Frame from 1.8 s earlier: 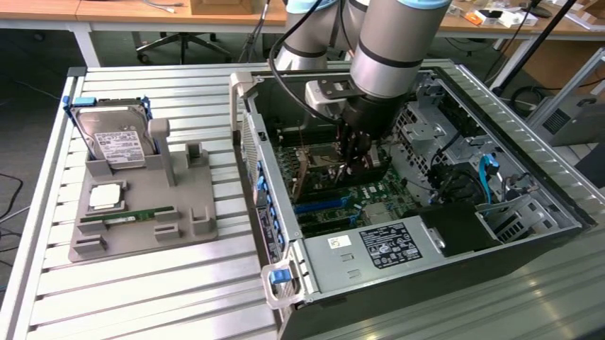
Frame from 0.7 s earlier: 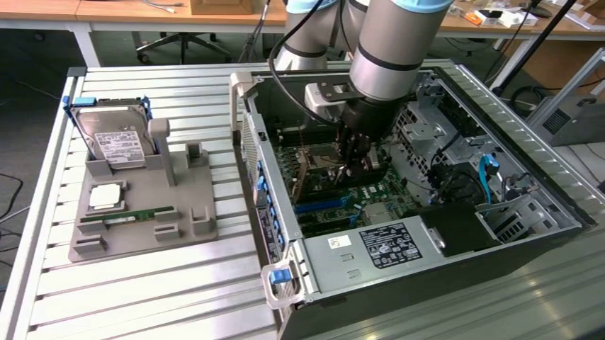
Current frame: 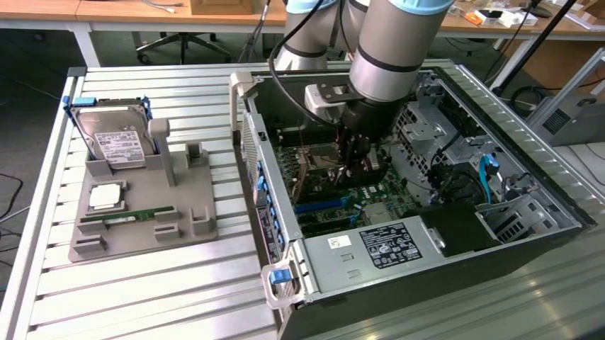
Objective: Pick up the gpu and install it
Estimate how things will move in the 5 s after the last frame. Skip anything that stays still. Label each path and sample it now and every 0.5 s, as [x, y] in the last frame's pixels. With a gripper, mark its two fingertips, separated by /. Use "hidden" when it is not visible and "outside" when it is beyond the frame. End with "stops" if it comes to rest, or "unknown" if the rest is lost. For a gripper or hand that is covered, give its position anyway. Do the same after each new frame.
black graphics card: [342, 182] [341, 183] [340, 183] [338, 184] [336, 184] [336, 184] [335, 184] [331, 185] stops
gripper: [343, 167]/[346, 176] [343, 168]/[346, 176] [340, 168]/[344, 177] [338, 169]/[342, 177] [337, 169]/[341, 177] [337, 169]/[340, 177] [335, 169]/[339, 178] [332, 170]/[336, 178] [330, 171]/[333, 179] [330, 173]/[333, 182] [329, 176]/[332, 184]

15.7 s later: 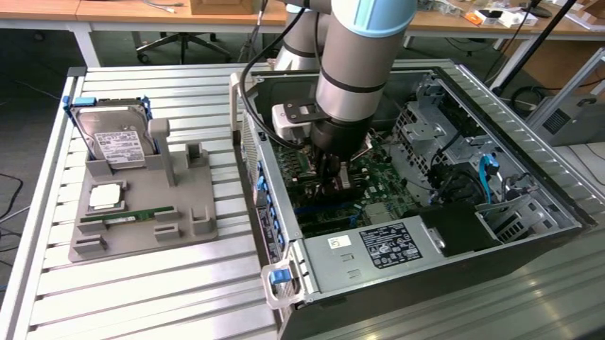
gripper: [320, 184]/[323, 193] [320, 185]/[323, 194] [320, 185]/[323, 194] [319, 186]/[323, 194] [319, 186]/[322, 195] [319, 186]/[322, 195] [318, 183]/[324, 198] [319, 181]/[324, 197] [321, 173]/[327, 188] [322, 174]/[326, 184] [329, 178]/[329, 179]

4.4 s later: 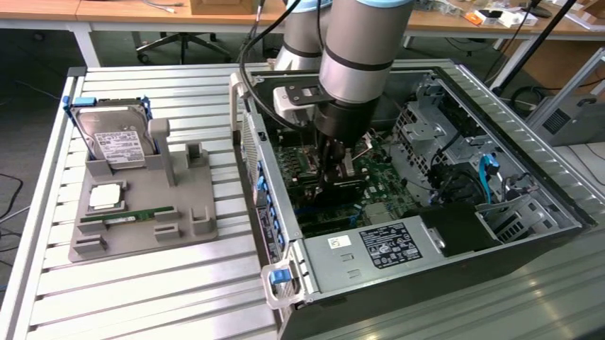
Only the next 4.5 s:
gripper: [322, 173]/[327, 185] [327, 179]/[327, 179] [338, 177]/[338, 177] [351, 175]/[351, 176] [356, 174]/[356, 174] [356, 174]/[356, 174] [356, 174]/[356, 174] [346, 176]/[346, 176] [333, 178]/[333, 178] [322, 178]/[323, 178]

